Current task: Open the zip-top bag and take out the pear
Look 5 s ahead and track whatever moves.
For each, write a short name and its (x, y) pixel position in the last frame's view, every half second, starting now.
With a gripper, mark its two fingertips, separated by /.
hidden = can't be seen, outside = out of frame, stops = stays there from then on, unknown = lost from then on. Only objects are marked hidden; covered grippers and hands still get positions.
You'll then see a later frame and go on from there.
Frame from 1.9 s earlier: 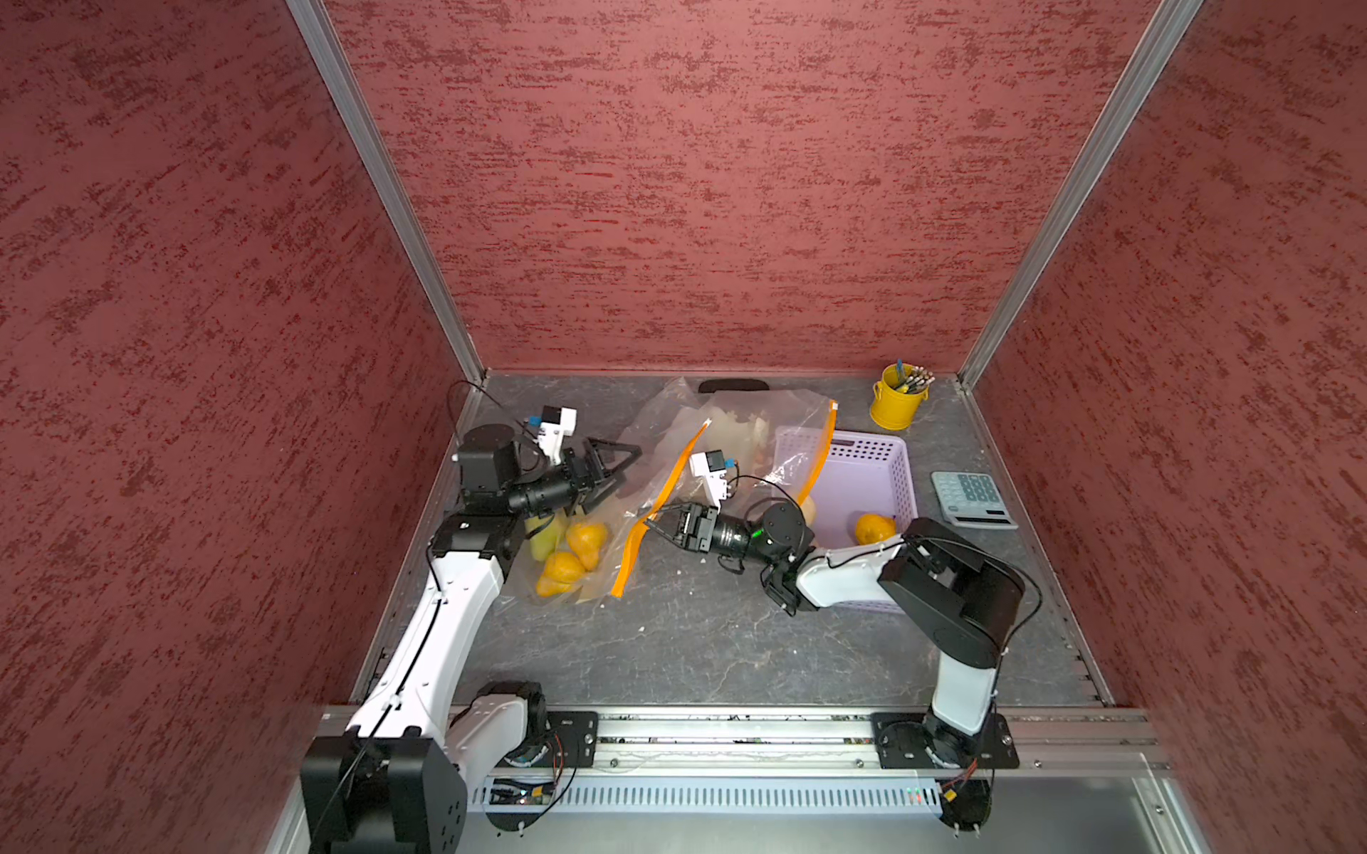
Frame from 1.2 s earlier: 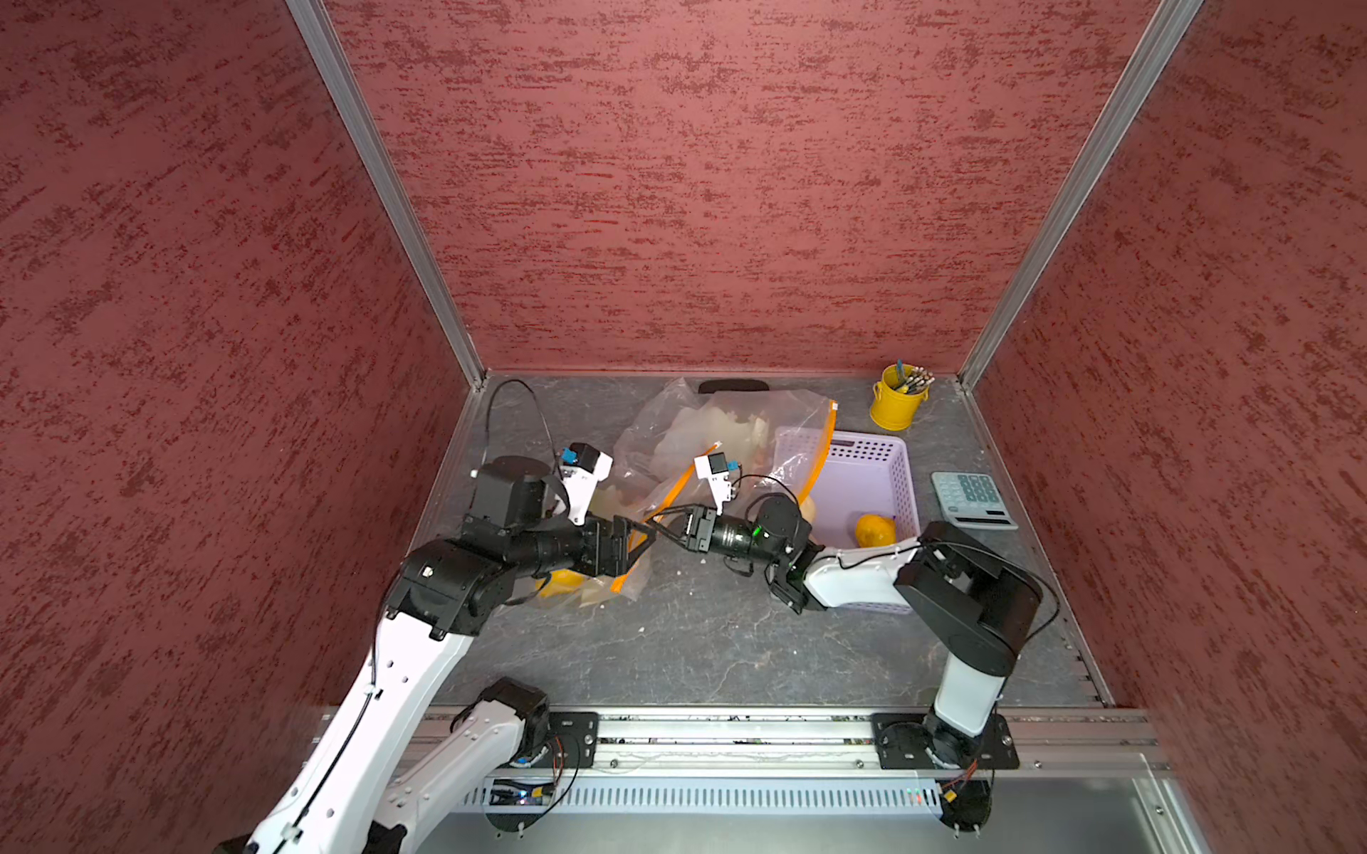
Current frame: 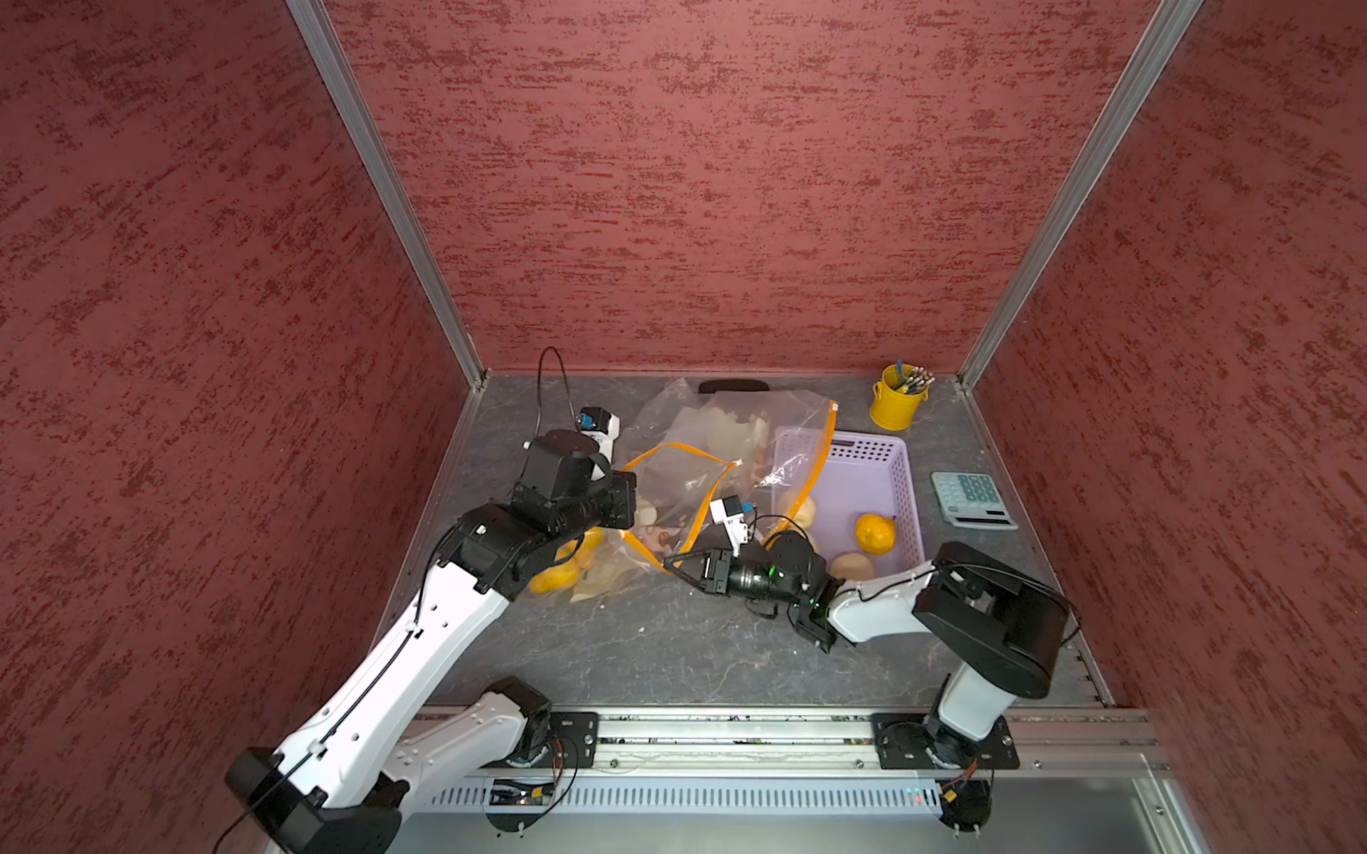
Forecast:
clear zip-top bag with giraffe print: (626, 521) (632, 516) (638, 511) (635, 512) (631, 515) (628, 523) (630, 549) (631, 550) (639, 547) (646, 543) (654, 539)
yellow pear: (583, 547) hidden hidden hidden hidden hidden (590, 557) (591, 556) (600, 551) (624, 544) (649, 537)
yellow pear: (555, 574) (565, 571) (575, 568) hidden hidden (563, 548) (592, 604) (594, 605) (607, 611) stops
green pear: hidden hidden hidden hidden hidden hidden (547, 583) (552, 583) (577, 585) (585, 579) (594, 573)
robot's left gripper: (632, 480)/(632, 480) (644, 474)/(644, 474) (656, 483)/(657, 483) (659, 494)/(660, 494) (677, 495)/(677, 495) (719, 505)/(720, 505) (557, 458)/(601, 444) (518, 570)/(543, 542) (562, 560)/(571, 552) (590, 546)/(592, 545) (584, 543)/(585, 542)
robot's right gripper: (665, 563)/(665, 563) (711, 598)/(716, 600) (675, 535)/(676, 535) (655, 519)/(656, 519) (637, 529)/(638, 529) (611, 546)/(613, 547) (603, 553)/(616, 558) (602, 558)/(624, 565) (595, 553)/(622, 558) (602, 544)/(624, 548) (627, 542)/(645, 547)

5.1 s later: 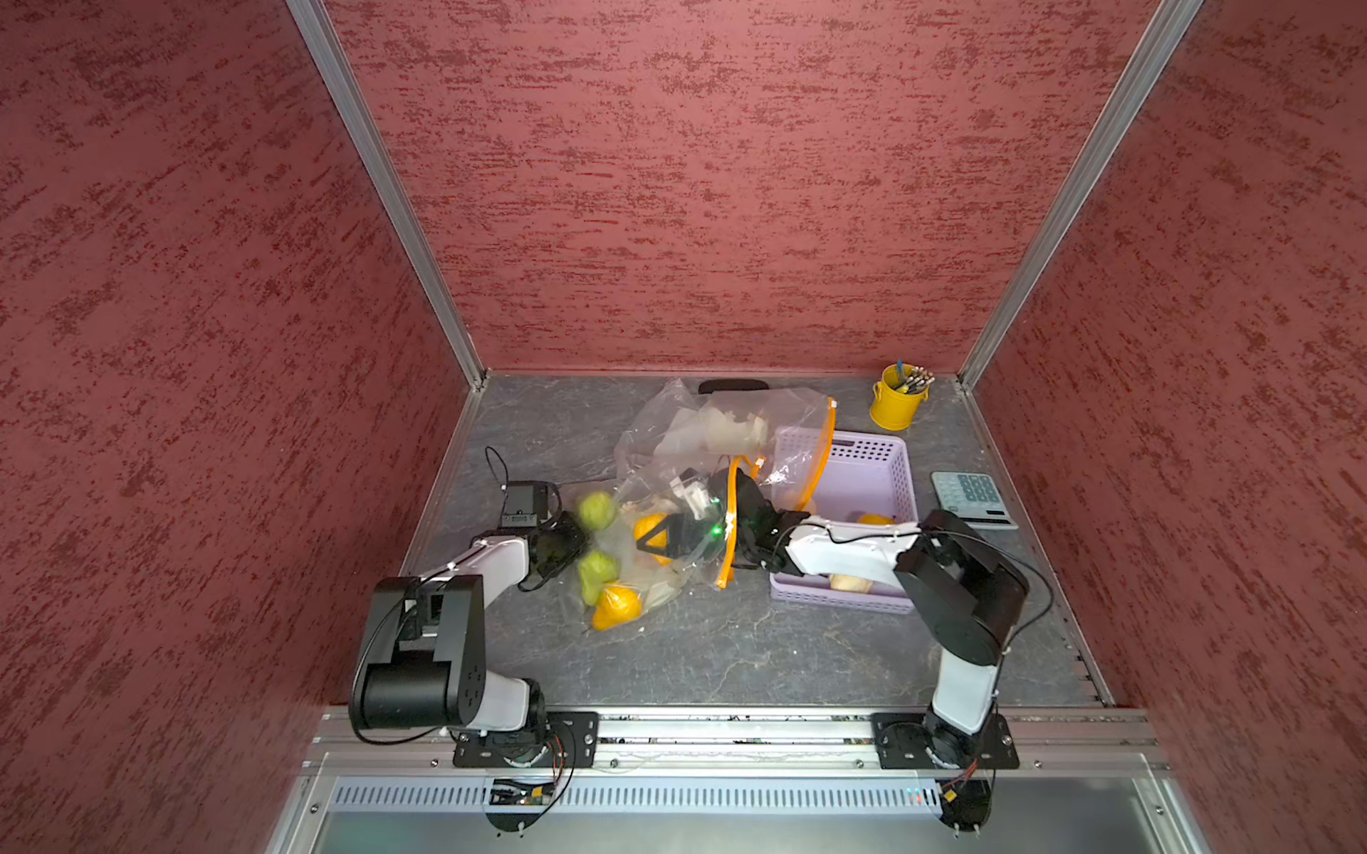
clear zip-top bag with giraffe print: (656, 538) (669, 529) (679, 524) (681, 525) (687, 529) (676, 535) (668, 538) (666, 537) (665, 537) (663, 533) (657, 526)
yellow pear: (654, 536) (747, 509) (818, 505) (851, 515) hidden hidden hidden hidden hidden (869, 504) hidden
yellow pear: (617, 606) (613, 605) (611, 603) (611, 602) (612, 599) (598, 584) (592, 581) (592, 581) (592, 581) (592, 580) hidden
green pear: (596, 572) (595, 571) (594, 569) (595, 567) (599, 562) (617, 534) (622, 527) hidden hidden hidden hidden
robot's left gripper: (583, 543)/(583, 542) (582, 539)/(582, 538) (584, 537)/(584, 536) (585, 536)/(586, 535) (585, 531)/(593, 522) (641, 443)/(682, 425) (691, 487)/(732, 469) (710, 487)/(721, 478) (689, 480)/(706, 465) (679, 529)/(720, 521) (677, 531)/(736, 550)
robot's right gripper: (641, 544)/(658, 549) (725, 509)/(741, 517) (831, 494)/(852, 508) (825, 507)/(843, 526) (761, 519)/(762, 521) (745, 497)/(746, 499) (729, 493)/(730, 495) (707, 510)/(707, 511) (711, 510)/(713, 511) (696, 497)/(696, 498) (687, 490)/(687, 490)

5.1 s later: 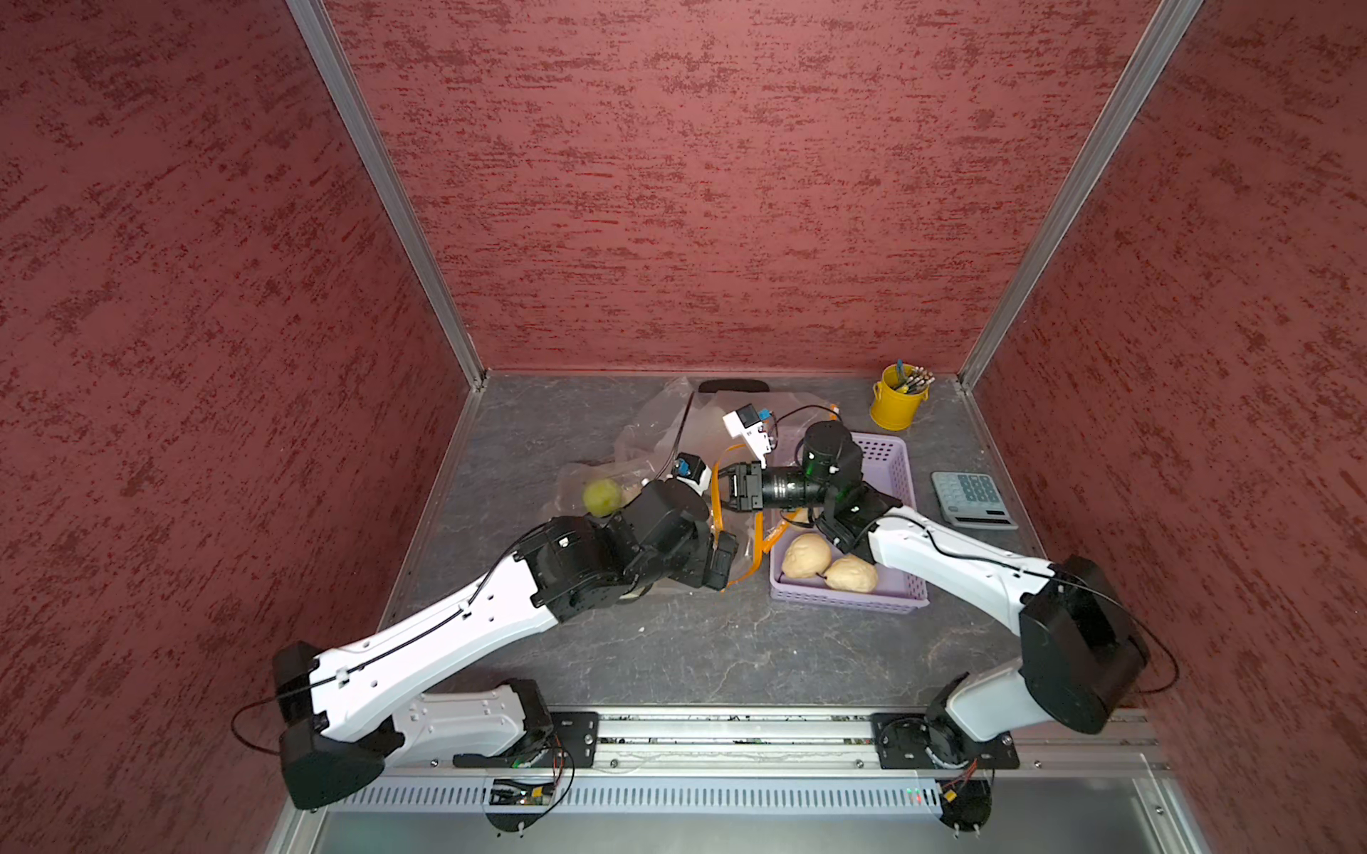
clear zip-top bag with giraffe print: (656, 525) (656, 527) (651, 534) (647, 542) (643, 549) (640, 550) (639, 551) (644, 552) (651, 554) stops
yellow pear: hidden hidden hidden hidden hidden (572, 608) (576, 603) (590, 603) (606, 605) stops
green pear: (602, 497) (602, 497) hidden hidden hidden hidden hidden hidden hidden hidden (718, 497)
robot's left gripper: (676, 528)/(735, 547) (689, 518)/(690, 518) (697, 514)/(698, 514) (718, 507)/(719, 507) (736, 510)/(737, 510) (734, 506)/(735, 506) (743, 509)/(744, 509) (731, 505)/(732, 506) (721, 493)/(722, 493) (704, 484)/(704, 484) (688, 482)/(689, 482)
robot's right gripper: (686, 490)/(687, 490) (697, 508)/(698, 509) (667, 537)/(669, 538) (634, 550)/(645, 554) (606, 556)/(630, 566) (592, 571)/(624, 573) (601, 560)/(632, 559) (609, 551)/(622, 550) (631, 549)/(642, 549) (672, 500)/(682, 502) (701, 481)/(712, 482)

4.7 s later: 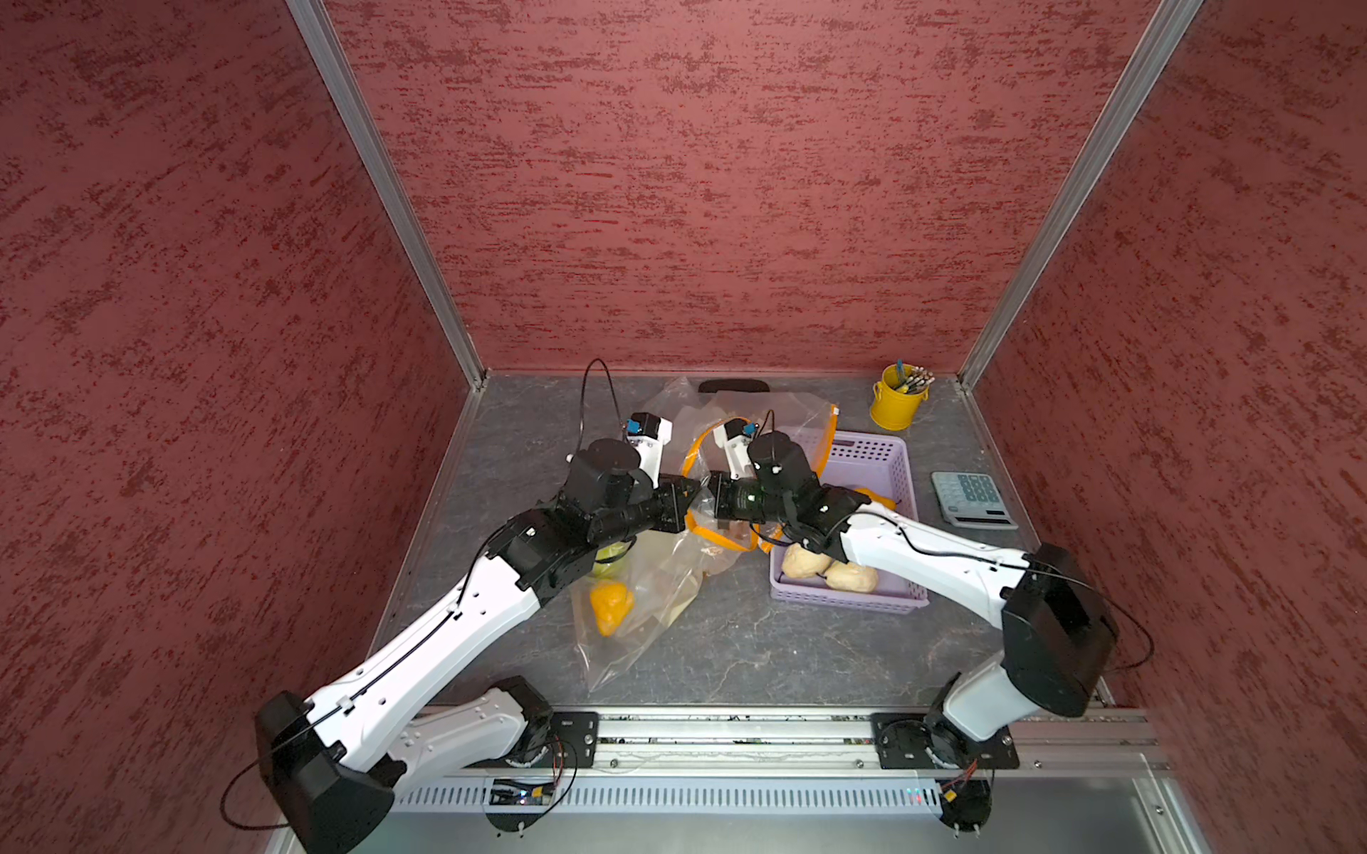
clear zip-top bag with giraffe print: (658, 551) (660, 544) (662, 544) (662, 545) (659, 547) (651, 552) (640, 561) (635, 576) (638, 575) (635, 567) (635, 549)
yellow pear: (611, 604) (615, 606) (617, 606) (612, 604) (613, 605) (600, 606) (582, 606) (574, 621) (583, 630) (590, 627) (592, 616)
green pear: hidden (718, 497) (831, 493) (844, 536) hidden hidden (844, 536) hidden (844, 536) stops
green pear: (609, 555) (602, 557) (600, 555) (601, 555) (602, 555) (600, 553) hidden hidden (562, 602) (570, 600) (573, 595)
robot's left gripper: (698, 485)/(699, 486) (687, 474)/(687, 475) (692, 480)/(693, 480) (699, 483)/(700, 483) (708, 485)/(708, 485) (716, 475)/(716, 475) (727, 484)/(728, 485) (742, 498)/(742, 498) (753, 477)/(753, 477) (730, 440)/(731, 440) (726, 431)/(727, 431)
robot's right gripper: (679, 491)/(688, 493) (727, 489)/(738, 489) (838, 485)/(851, 489) (775, 486)/(796, 489) (682, 502)/(686, 503) (644, 545)/(650, 545) (622, 593)/(638, 595) (589, 600)/(611, 607) (578, 602)/(591, 614) (588, 596)/(597, 611) (588, 592)/(592, 607)

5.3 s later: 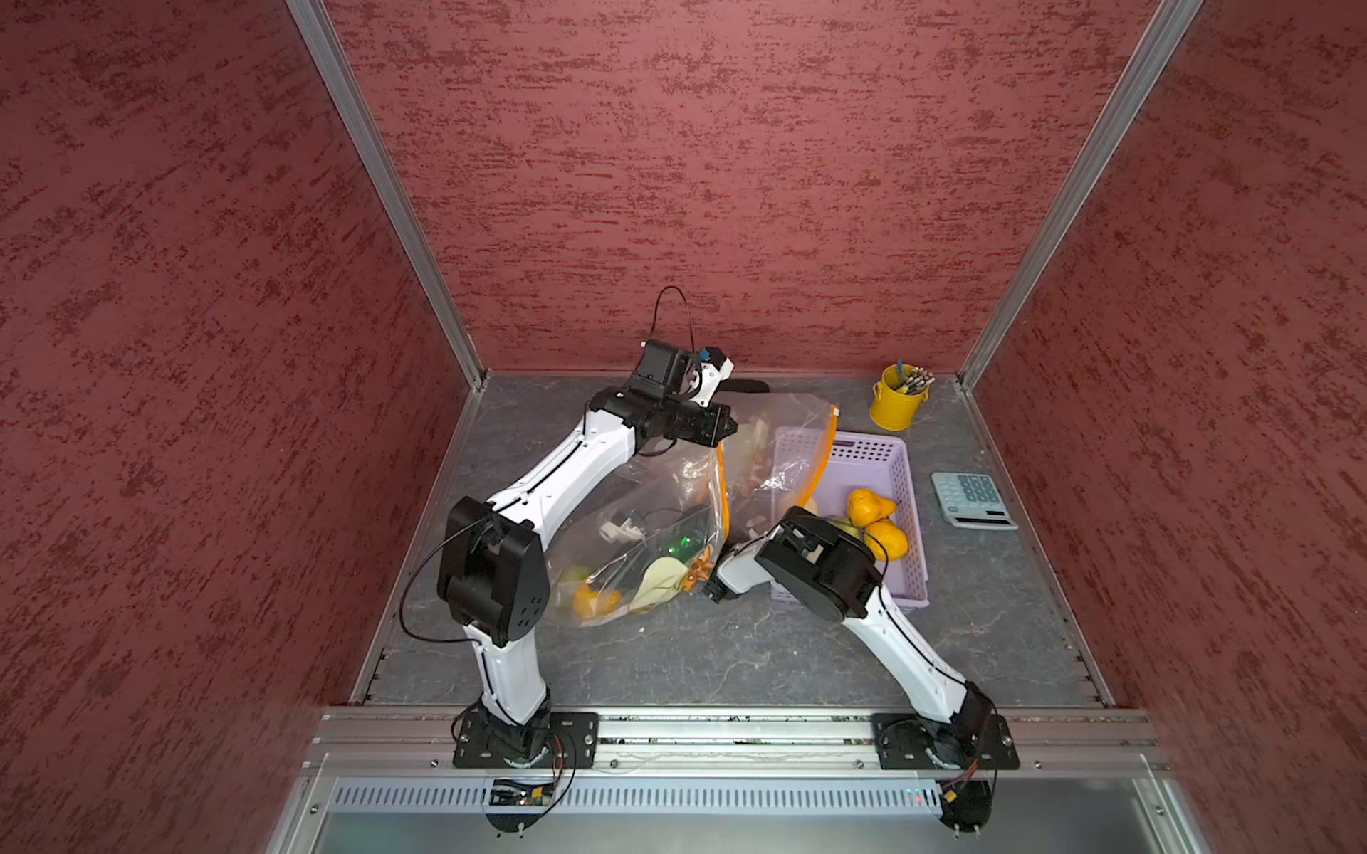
clear zip-top bag with giraffe print: (645, 536) (644, 552) (653, 528) (657, 506) (664, 516) (654, 510) (630, 516) (634, 533) (649, 539) (680, 528) (696, 529)
clear zip-top bag with pale print: (741, 448) (741, 448) (740, 445) (738, 441) (738, 438) (729, 433) (714, 432) (711, 433) (711, 433) (713, 432) (720, 425)
yellow pear: (596, 602) (602, 598) (628, 552) (651, 517) (665, 532) (655, 522) (639, 528) (643, 553) (655, 545) (690, 493) (681, 460)
green pear: (577, 585) (584, 607) (636, 568) (683, 533) hidden hidden (683, 549) hidden hidden hidden (741, 537)
robot's left gripper: (734, 424)/(734, 425) (705, 423)/(706, 424) (673, 415)/(674, 416) (656, 412)/(656, 412) (627, 442)/(628, 442) (634, 448)/(635, 448) (635, 425)/(636, 425) (642, 438)/(643, 438) (624, 429)/(625, 429) stops
robot's right gripper: (591, 586)/(594, 601) (598, 582)/(599, 595) (633, 521)/(637, 533) (645, 505)/(667, 506) (650, 528)/(675, 523) (636, 492)/(661, 480) (625, 527)/(647, 515) (633, 558)/(652, 539) (646, 552)/(663, 523) (677, 499)/(699, 474) (679, 466)/(694, 447)

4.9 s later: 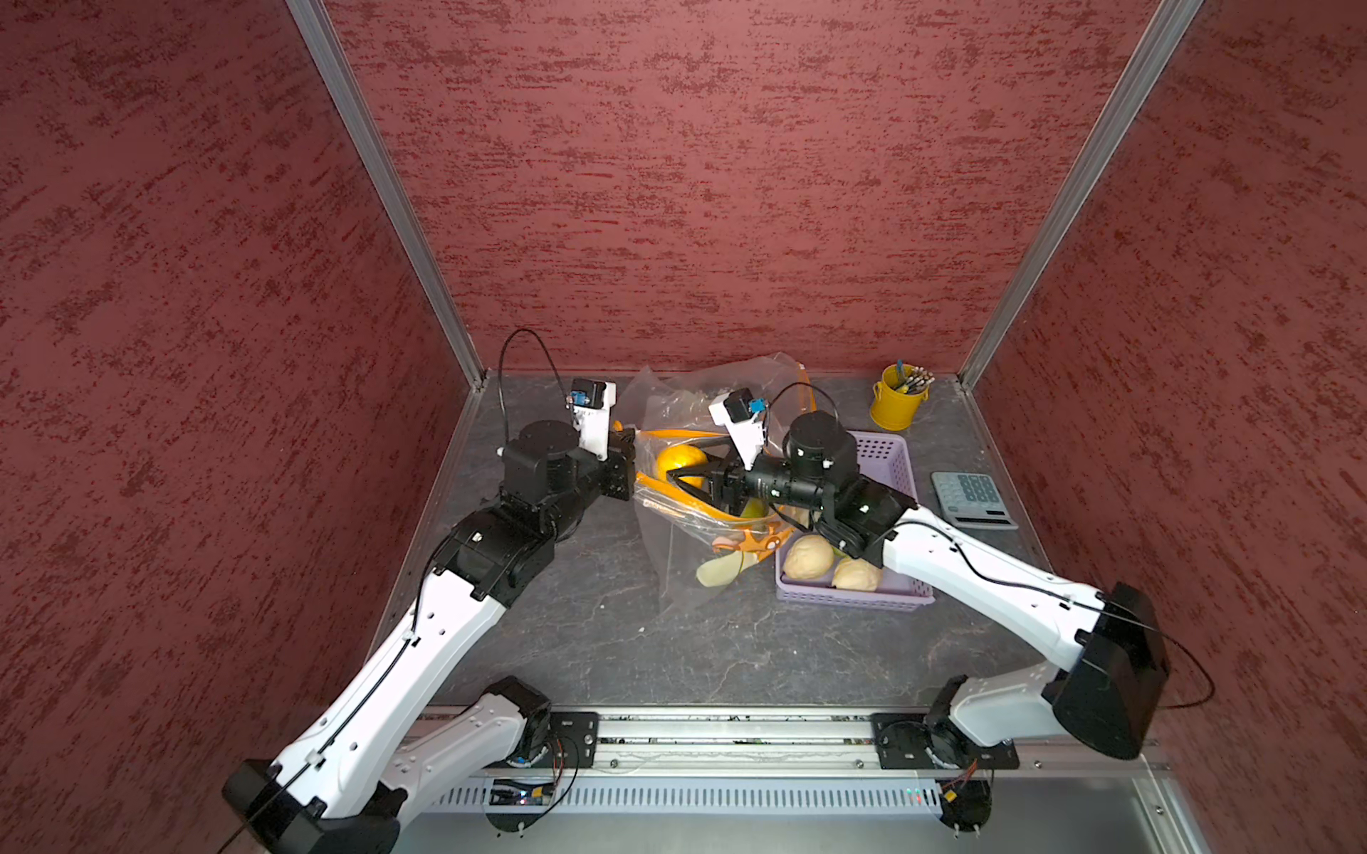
clear zip-top bag with giraffe print: (701, 521) (678, 561) (658, 553) (648, 541) (644, 552) (641, 569) (638, 579) (635, 586) (640, 591) (644, 597) (646, 573)
yellow pear: (681, 468) (680, 429) (714, 386) (787, 438) (816, 498) (809, 521) hidden hidden hidden hidden hidden
green pear: (750, 512) (708, 636) (664, 643) (626, 601) (609, 601) (602, 616) (598, 620) (596, 621) hidden hidden hidden
robot's left gripper: (631, 432)/(632, 432) (614, 424)/(615, 424) (607, 419)/(608, 419) (602, 380)/(604, 381) (639, 419)/(640, 419) (649, 441)/(650, 442) (649, 446)/(649, 446) (657, 444)/(658, 445) (671, 443)/(672, 444) (677, 429)/(678, 430) (700, 416)/(701, 417)
robot's right gripper: (672, 471)/(689, 449) (685, 434)/(685, 422) (721, 377)/(708, 363) (809, 401)/(833, 402) (828, 504)/(863, 517) (762, 421)/(774, 422) (664, 472)/(668, 473) (631, 558)/(634, 559) (632, 598)/(637, 597) (649, 617)/(656, 612) (633, 631)/(642, 629)

